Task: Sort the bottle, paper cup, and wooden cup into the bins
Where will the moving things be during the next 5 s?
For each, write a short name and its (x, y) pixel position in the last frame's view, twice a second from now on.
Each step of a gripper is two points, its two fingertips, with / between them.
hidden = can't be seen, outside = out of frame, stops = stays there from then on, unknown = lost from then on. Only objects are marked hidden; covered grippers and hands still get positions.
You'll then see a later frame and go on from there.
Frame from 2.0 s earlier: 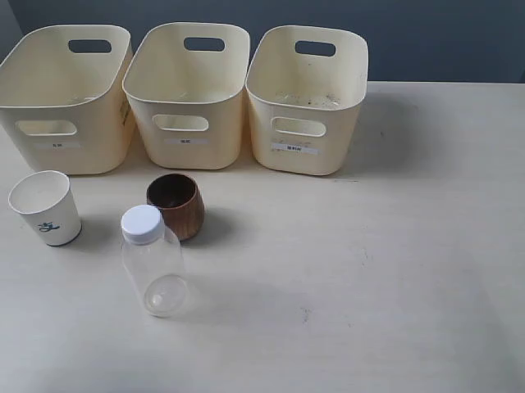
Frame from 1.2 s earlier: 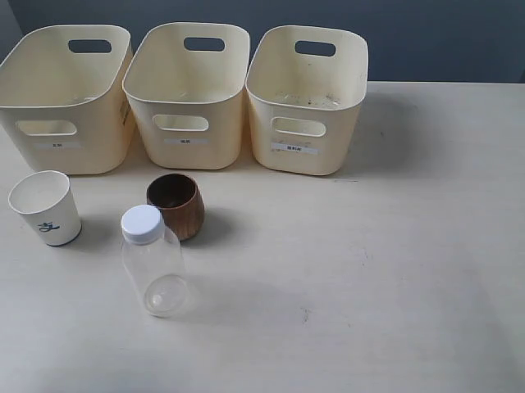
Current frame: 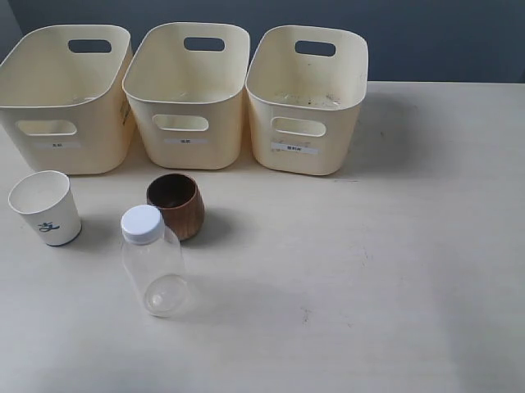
clear plastic bottle with white cap: (153, 261) (153, 261) (153, 261) (153, 261) (153, 261) (153, 261) (153, 261) (157, 253) (166, 183) (250, 81) (300, 15)
robot's right gripper: outside (497, 136)/(497, 136) (289, 155)/(289, 155) (170, 198)/(193, 162) (142, 241)/(169, 186) (125, 238)/(150, 183) (112, 245)/(138, 189) (118, 239)/(134, 205) (110, 172)/(131, 135) (205, 33)/(235, 5) outside

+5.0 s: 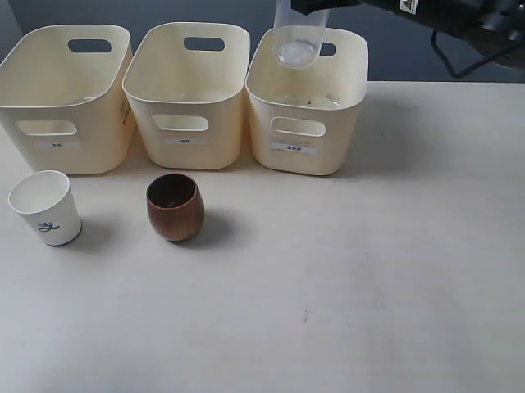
clear plastic bottle with white cap: (300, 15) (313, 47) (312, 83) (312, 89) (311, 94) (308, 95) stops
robot's right gripper: outside (294, 5)/outside (295, 51)/(317, 42) (298, 61)/(319, 52) (294, 67)/(315, 57) (282, 64)/(309, 51) (243, 9)/outside (127, 89)/(143, 45) (125, 163)/(141, 125) (147, 210)/(162, 175) (150, 222)/(163, 191)

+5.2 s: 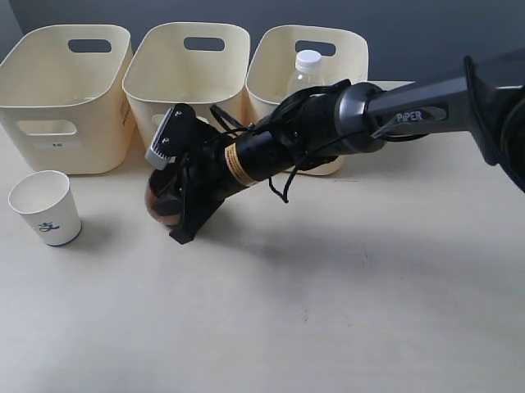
brown wooden cup: (172, 196) (131, 124) (89, 53) (88, 74) (88, 94) (87, 106) hidden hidden (90, 88) stops
robot's right gripper: (156, 209)/(159, 202) (151, 195)/(153, 190) (78, 65)/(81, 59) (52, 33)/(56, 28) (77, 67)/(81, 63) (73, 72)/(85, 59) (31, 96)/(37, 79) (12, 175)/(13, 157) outside (22, 210)/(30, 170) (17, 220)/(25, 180)

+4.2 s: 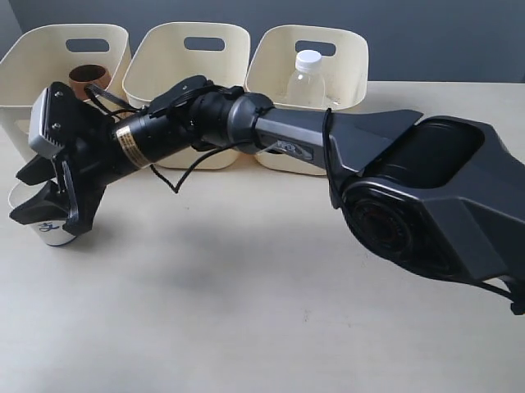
white paper cup with blue logo: (46, 208) (46, 208) (46, 208) (50, 201) (47, 190) (34, 47) (127, 56) (185, 75) (185, 100) (174, 103) (171, 103)
robot's right gripper: (13, 218)/(18, 178) (24, 204)/(33, 165) (18, 221)/(26, 181) (37, 227)/(46, 193) (37, 200)/(38, 200) (26, 57)/(26, 56) (157, 2)/(158, 2) (183, 77)/(183, 77) (176, 86)/(197, 73) (174, 71)/(194, 60) (172, 14)/(172, 14)

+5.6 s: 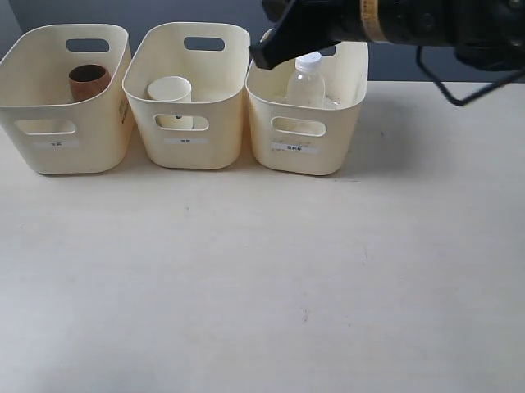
robot's right gripper: (269, 4)/(269, 4) outside outside outside outside outside outside outside outside outside outside

